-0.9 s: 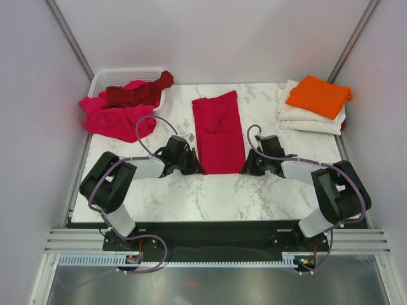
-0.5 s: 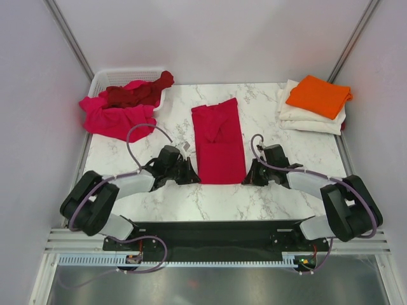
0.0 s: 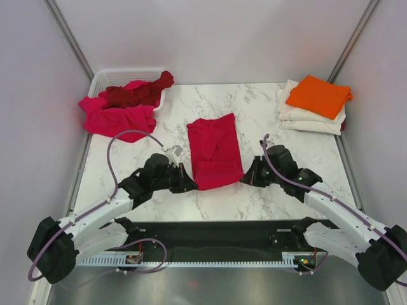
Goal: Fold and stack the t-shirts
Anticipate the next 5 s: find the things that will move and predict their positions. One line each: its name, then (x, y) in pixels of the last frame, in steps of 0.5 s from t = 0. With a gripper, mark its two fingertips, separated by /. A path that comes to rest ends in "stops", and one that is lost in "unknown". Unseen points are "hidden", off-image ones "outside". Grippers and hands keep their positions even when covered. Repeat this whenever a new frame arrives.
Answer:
crimson t-shirt: (215, 152) (215, 144) (213, 140) (212, 139) (212, 139) (211, 141) (218, 133) (244, 105) (272, 98) (301, 98) (317, 99)
robot's left gripper: (197, 186)/(197, 186) (197, 148)/(197, 148) (191, 121)/(196, 119) (178, 119)/(195, 114) (179, 149)/(196, 146) (175, 145)/(192, 145) (176, 138)/(193, 139) (175, 143)/(193, 144) (176, 145)/(193, 145) (178, 148)/(195, 149) (180, 150)/(197, 151)
robot's right gripper: (241, 180)/(241, 180) (240, 144)/(240, 144) (225, 108)/(242, 111) (237, 122)/(253, 128) (227, 129)/(240, 135) (219, 128)/(222, 130) (224, 125)/(224, 125) (246, 86)/(246, 86) (277, 76)/(277, 76) (338, 75)/(338, 75) (332, 89)/(339, 97)

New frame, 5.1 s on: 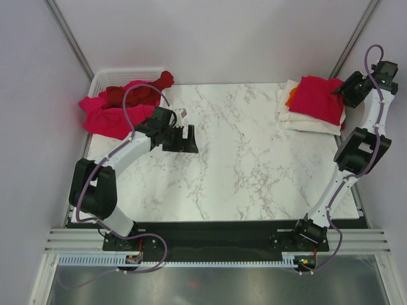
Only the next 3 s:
robot's right gripper: (335, 93)/(343, 102) (357, 91)/(368, 102) (335, 85)/(335, 85) (330, 93)/(330, 93) (333, 89)/(337, 93) (343, 72)/(361, 82) (277, 43)/(302, 52)

